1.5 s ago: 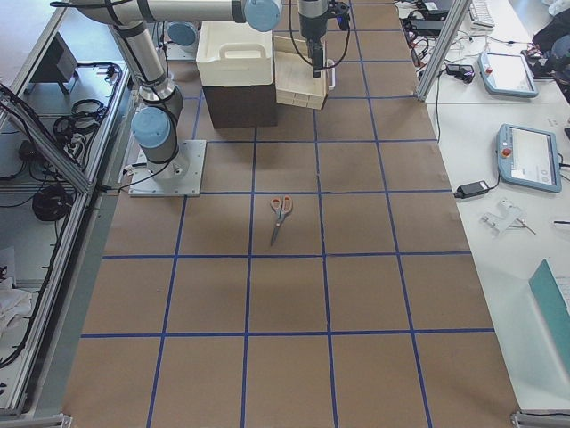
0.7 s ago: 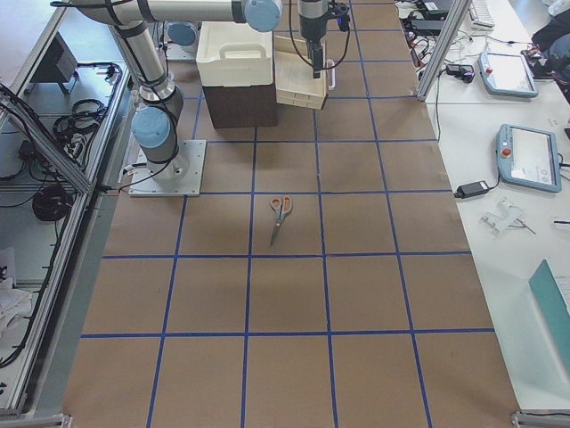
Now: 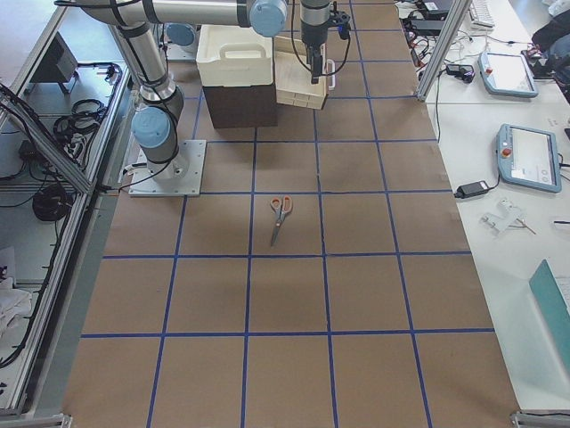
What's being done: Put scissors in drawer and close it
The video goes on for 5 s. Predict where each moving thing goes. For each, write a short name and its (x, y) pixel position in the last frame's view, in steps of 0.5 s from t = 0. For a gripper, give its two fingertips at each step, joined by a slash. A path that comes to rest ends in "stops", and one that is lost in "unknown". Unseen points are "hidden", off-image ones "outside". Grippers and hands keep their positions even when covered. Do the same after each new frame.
robot's left gripper: outside/(328, 3) (340, 10)/(339, 20) (341, 12)/(340, 22) outside/(329, 5) outside outside outside outside stops
robot's right gripper: (311, 64)/(315, 82) (297, 80)/(306, 99) (285, 126)/(300, 146) (281, 182)/(303, 195) (283, 211)/(309, 213) (273, 215)/(298, 215) (271, 217)/(293, 217) (263, 218)/(284, 219) (266, 219)/(285, 219) stops

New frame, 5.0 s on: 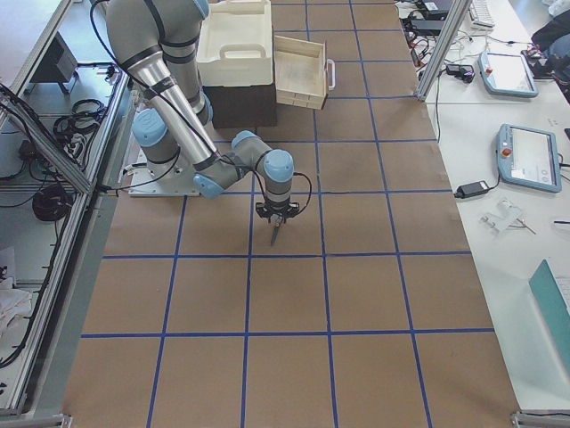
orange-handled scissors: (278, 218) (290, 205) (302, 191) (313, 177) (315, 130) (316, 83) (311, 69) (305, 62) (300, 59) (297, 63) (296, 66)
robot's right gripper: (269, 221)/(284, 221) (273, 221)/(281, 221) (284, 219)/(292, 219) (309, 180)/(318, 180) (322, 122)/(330, 122) (313, 83)/(321, 84) (309, 63)/(316, 64) (300, 59)/(307, 59) (296, 63)/(302, 64) (292, 66)/(299, 67) (292, 67)/(298, 68)

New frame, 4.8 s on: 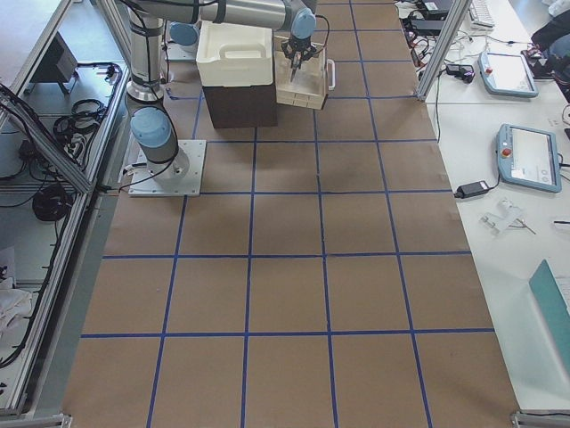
robot's left gripper: outside outside outside outside outside (339, 10)/(338, 20) (344, 30)/(343, 40) (343, 41)/(342, 51) (337, 43)/(337, 53) (333, 44)/(333, 53) (329, 42)/(329, 51)
robot's right gripper: (292, 67)/(298, 68) (290, 66)/(300, 68) (287, 60)/(309, 63) (302, 57)/(326, 61) (299, 55)/(320, 65) (298, 49)/(308, 66) (299, 50)/(301, 68) (302, 55)/(303, 72) (309, 53)/(309, 71) (315, 48)/(313, 66) (314, 46)/(313, 64)

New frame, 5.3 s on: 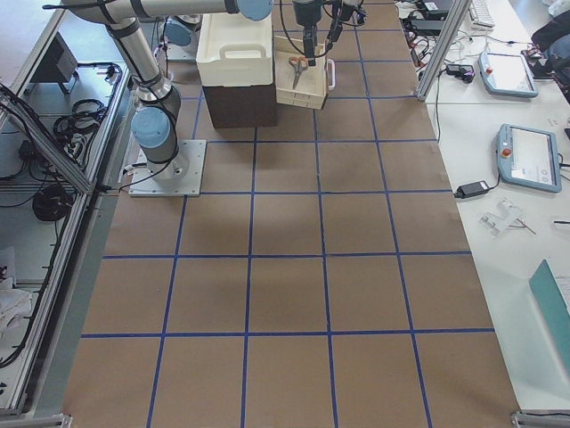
robot's left gripper: (328, 41)/(328, 49) (325, 40)/(325, 49) (322, 38)/(322, 47) (319, 35)/(319, 44) (317, 35)/(318, 44) (317, 34)/(318, 43) (323, 36)/(324, 45) (329, 46)/(331, 56) (326, 52)/(330, 64) (322, 57)/(327, 68) (318, 57)/(324, 69)

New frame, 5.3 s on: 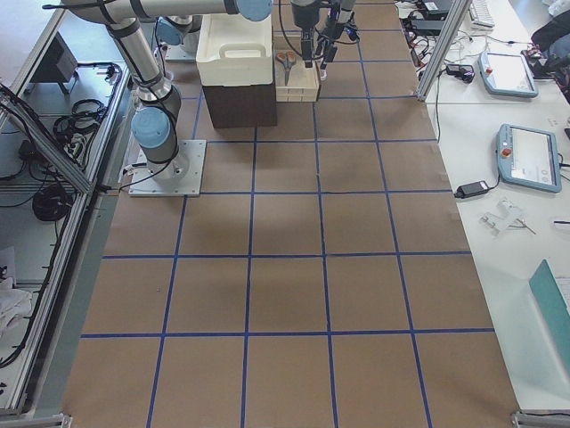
orange-handled scissors: (286, 67) (283, 67) (280, 66) (277, 66) (274, 66) hidden hidden hidden hidden hidden hidden
wooden drawer with white handle: (291, 69) (288, 68) (285, 67) (281, 67) (278, 67) (274, 67) (270, 67) (265, 67) (259, 67) (255, 67) (253, 67)
robot's left gripper: (316, 57)/(321, 69) (313, 56)/(318, 68) (309, 55)/(314, 67) (306, 55)/(311, 67) (304, 53)/(309, 66) (300, 53)/(305, 66) (295, 53)/(300, 66) (290, 52)/(295, 65) (284, 52)/(288, 65) (278, 50)/(283, 63) (276, 51)/(281, 64)

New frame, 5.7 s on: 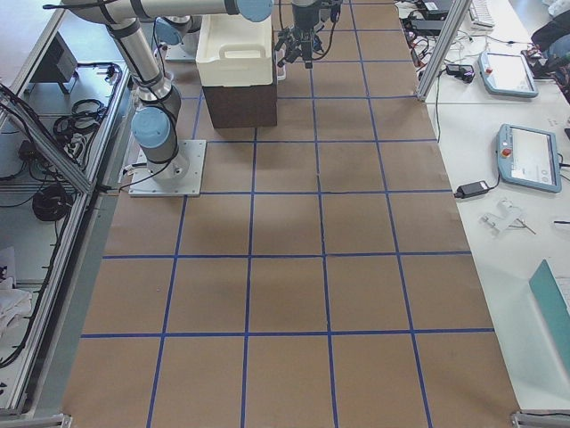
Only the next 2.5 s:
robot's left gripper: (273, 53)/(278, 66) (278, 45)/(284, 57) (301, 12)/(304, 22) outside outside outside

